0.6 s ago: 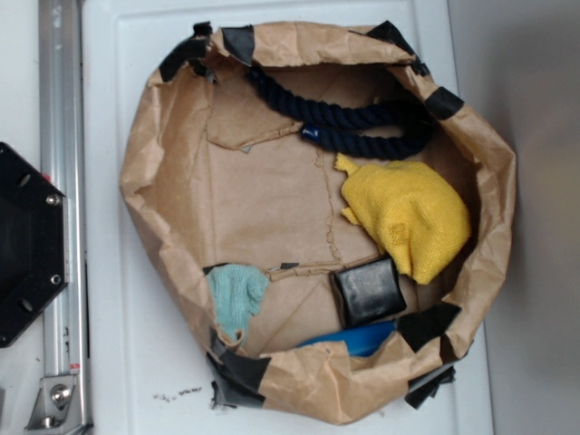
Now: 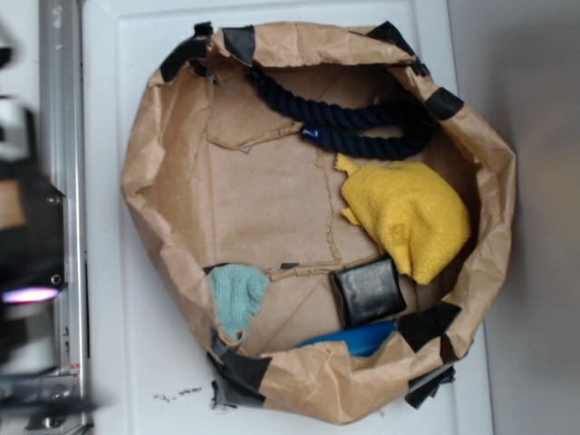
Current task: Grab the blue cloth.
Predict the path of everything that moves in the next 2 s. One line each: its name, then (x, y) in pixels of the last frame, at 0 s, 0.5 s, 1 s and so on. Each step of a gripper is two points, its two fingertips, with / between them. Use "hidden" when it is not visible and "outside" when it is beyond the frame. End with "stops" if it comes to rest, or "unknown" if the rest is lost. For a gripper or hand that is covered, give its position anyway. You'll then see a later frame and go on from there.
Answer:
black robot gripper: outside (304, 237)/(372, 254) (258, 245)/(328, 263) (232, 268)/(305, 286) (234, 275)/(310, 295)

